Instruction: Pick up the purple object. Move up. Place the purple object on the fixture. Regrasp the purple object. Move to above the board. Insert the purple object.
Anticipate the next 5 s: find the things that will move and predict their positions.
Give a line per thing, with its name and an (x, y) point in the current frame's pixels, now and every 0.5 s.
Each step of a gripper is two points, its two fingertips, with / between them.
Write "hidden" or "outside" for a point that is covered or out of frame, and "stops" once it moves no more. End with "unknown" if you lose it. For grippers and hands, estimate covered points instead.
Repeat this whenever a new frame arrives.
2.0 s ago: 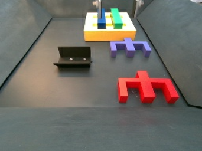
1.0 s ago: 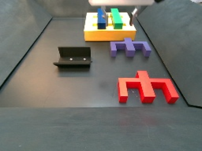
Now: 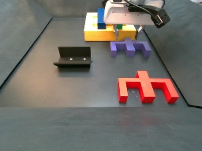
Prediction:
purple three-pronged block: (130, 47) (130, 47) (132, 47) (133, 47) (133, 47) (134, 46) (136, 41) (134, 35) (123, 27) (113, 18) (104, 17)
gripper: (116, 38)/(135, 38) (118, 41)/(136, 41) (120, 42)/(139, 42) (126, 42)/(134, 42) (126, 42)/(135, 42) (126, 42)/(134, 42) (128, 37)/(136, 37) (126, 33)/(135, 33) (113, 22)/(123, 22) (104, 9)/(115, 9) (98, 7)/(108, 6)

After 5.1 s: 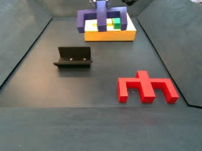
purple three-pronged block: (102, 17) (94, 26) (86, 37) (78, 48) (73, 51) stops
gripper: (96, 8)/(107, 7) (88, 17)/(98, 16) (80, 31)/(91, 31) (73, 37)/(83, 37) (62, 39)/(85, 40) (59, 34)/(83, 35) (57, 32)/(81, 33) (57, 32)/(81, 33) (58, 31)/(81, 32) (60, 32)/(84, 33) (59, 35)/(83, 35)

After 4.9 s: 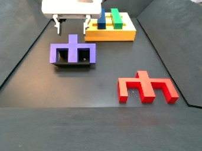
purple three-pronged block: (73, 51) (73, 51) (73, 51) (73, 51) (72, 50) (72, 50) (73, 50) (69, 31) hidden hidden hidden
gripper: (60, 34)/(83, 34) (59, 36)/(82, 36) (60, 43)/(83, 42) (61, 43)/(84, 43) (67, 43)/(77, 43) (68, 43)/(78, 43) (69, 42)/(79, 42) (64, 25)/(75, 25) outside outside outside

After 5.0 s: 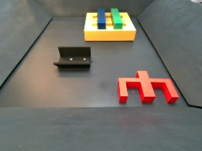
purple three-pronged block: hidden hidden hidden (110, 0) (109, 1) (109, 2) (109, 3) (109, 3) (109, 3) (109, 5) (110, 7)
gripper: outside outside outside outside outside outside outside outside outside outside (105, 0)/(113, 0)

